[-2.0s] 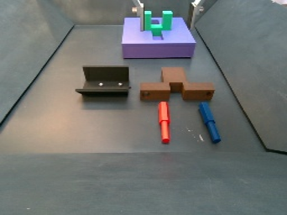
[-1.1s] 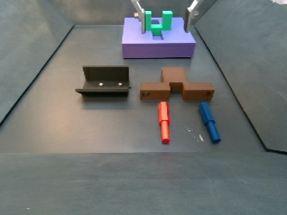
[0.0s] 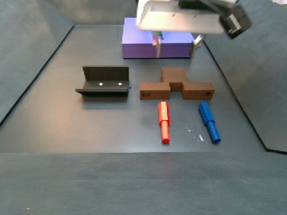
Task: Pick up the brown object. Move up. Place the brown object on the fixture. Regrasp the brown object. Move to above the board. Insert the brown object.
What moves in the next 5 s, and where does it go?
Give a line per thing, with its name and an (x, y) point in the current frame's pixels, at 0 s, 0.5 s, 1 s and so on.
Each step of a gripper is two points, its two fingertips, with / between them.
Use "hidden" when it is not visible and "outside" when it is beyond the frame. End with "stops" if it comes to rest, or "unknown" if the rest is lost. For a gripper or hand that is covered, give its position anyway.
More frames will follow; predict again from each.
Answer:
brown T-shaped block: (176, 86) (176, 86) (176, 86) (176, 86) (176, 86) (177, 86) (178, 84) (177, 81) (178, 75) (180, 63) (167, 52)
gripper: (157, 55)/(188, 57) (152, 66)/(181, 68) (156, 68)/(185, 69) (156, 72)/(184, 73) (158, 75)/(186, 75) (159, 77)/(187, 77) (167, 75)/(179, 75) (166, 71)/(179, 72) (166, 69)/(178, 69) (167, 56)/(180, 56) (158, 46)/(172, 47)

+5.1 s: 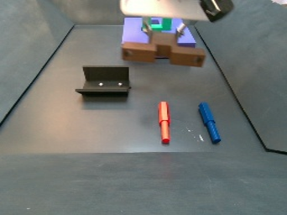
brown T-shaped block: (163, 50) (145, 46) (130, 47) (117, 50) (109, 59) (103, 69) (100, 75) stops
gripper: (154, 43)/(168, 44) (140, 36)/(154, 38) (126, 36)/(140, 36) (112, 36)/(127, 37) (102, 44)/(116, 45) (93, 54)/(107, 55) (95, 58)/(109, 59) (86, 58)/(117, 59) (74, 38)/(110, 41) (65, 32)/(101, 37) (59, 27)/(96, 34)

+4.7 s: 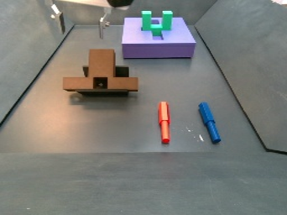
gripper: (62, 30)/(99, 36) (58, 25)/(95, 32) (54, 20)/(92, 28) (48, 16)/(88, 24) (52, 20)/(90, 24) (57, 28)/(95, 30) (67, 39)/(103, 39) (76, 46)/(110, 44) (82, 53)/(115, 50) (86, 59)/(118, 56) (89, 64)/(121, 60)

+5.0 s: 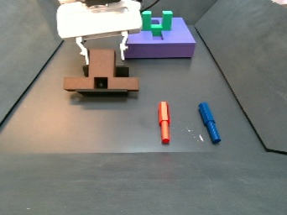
brown T-shaped block: (102, 74) (103, 74) (106, 73) (107, 71) (109, 70) (110, 70) (102, 20) hidden hidden hidden hidden
gripper: (89, 64)/(121, 60) (91, 67)/(122, 63) (97, 66)/(116, 63) (100, 61)/(114, 59) (100, 62)/(114, 60) (101, 62)/(115, 60) (92, 15)/(109, 13) outside outside outside outside

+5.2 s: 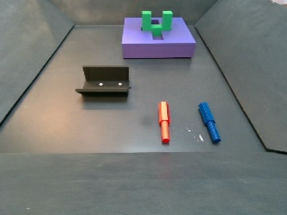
brown T-shaped block: hidden hidden hidden hidden (164, 0) (162, 0) (159, 0) (158, 1) (158, 2) (158, 3) (158, 5)

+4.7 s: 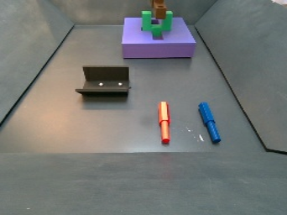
brown T-shaped block: (158, 4) (158, 6) (158, 9) (158, 12) (158, 15) (158, 18) (157, 20) (157, 20) (156, 20) (157, 20) (158, 22)
gripper: outside outside outside outside outside/(159, 1) (158, 3)/(158, 6) (157, 6)/(158, 10) (156, 6)/(156, 10) (156, 7)/(156, 10) (157, 7)/(157, 11) (158, 9)/(159, 12)

